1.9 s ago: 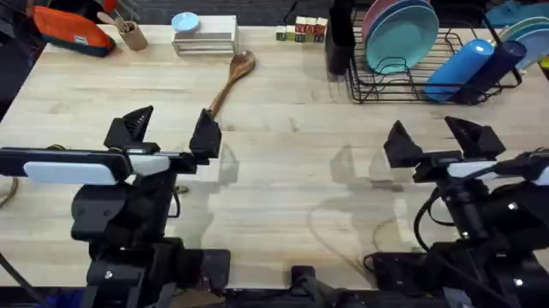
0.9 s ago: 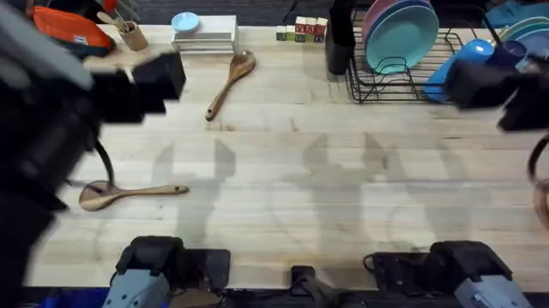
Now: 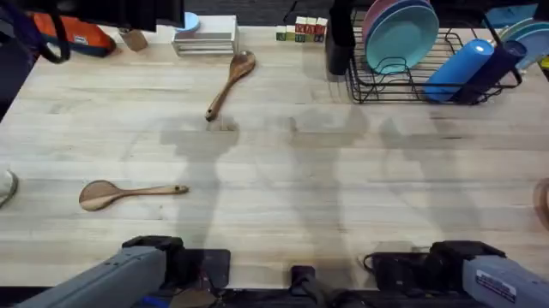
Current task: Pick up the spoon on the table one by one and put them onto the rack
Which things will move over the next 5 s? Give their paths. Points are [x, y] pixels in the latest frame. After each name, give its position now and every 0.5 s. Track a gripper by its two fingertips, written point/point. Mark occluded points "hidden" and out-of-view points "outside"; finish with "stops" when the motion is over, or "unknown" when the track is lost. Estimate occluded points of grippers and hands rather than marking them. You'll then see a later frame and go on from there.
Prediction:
robot's left gripper: [94, 5]/[164, 15] [97, 17]/[163, 12] [96, 27]/[157, 7] [91, 95]/[125, 43] [69, 130]/[94, 71] [69, 159]/[95, 106] [105, 190]/[122, 147] [121, 207]/[131, 167] [118, 213]/[125, 178] [118, 192]/[118, 191] [118, 191]/[119, 191]

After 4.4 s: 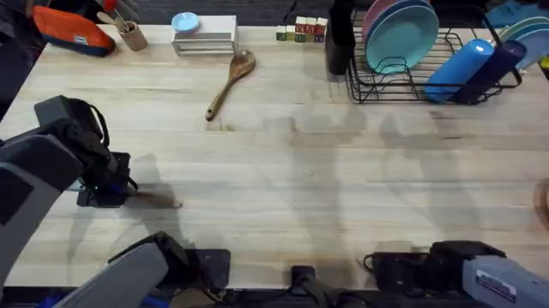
two-tone wooden spoon: [130, 192] [131, 190] [131, 165] [154, 85] [222, 25] hidden hidden hidden [342, 5] stops
robot's left gripper: [118, 193]/[119, 191] [119, 191]/[119, 191] [127, 171]/[127, 171] [137, 83]/[137, 83] outside outside outside outside outside outside outside

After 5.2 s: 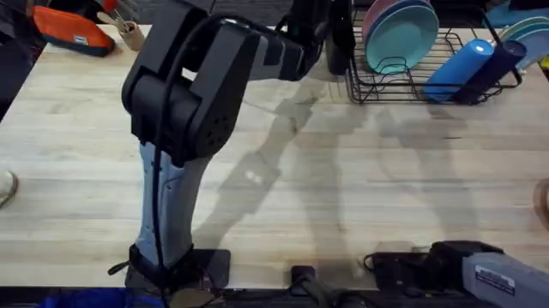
robot's left gripper: outside [334, 10]/[353, 10] outside outside [208, 12]/[256, 27] [200, 24]/[247, 40] [177, 32]/[222, 41] [194, 51]/[233, 60] [207, 75]/[240, 84] [211, 71]/[243, 78] [213, 79]/[244, 83]

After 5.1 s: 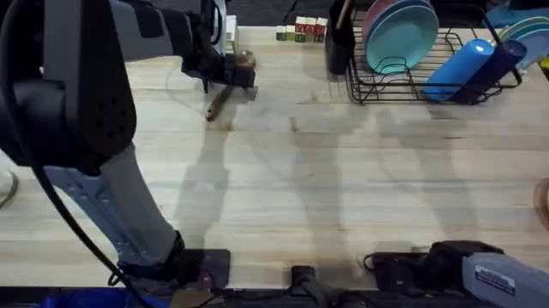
brown wooden spoon: [232, 84] [232, 83] [240, 66] [274, 18] [297, 3] hidden hidden [343, 4] [347, 9] [353, 11] [355, 12]
robot's left gripper: [213, 79]/[244, 84] [227, 82]/[233, 83] [232, 83]/[233, 83] [281, 10]/[281, 10] outside outside outside outside outside outside [357, 20]/[357, 20]

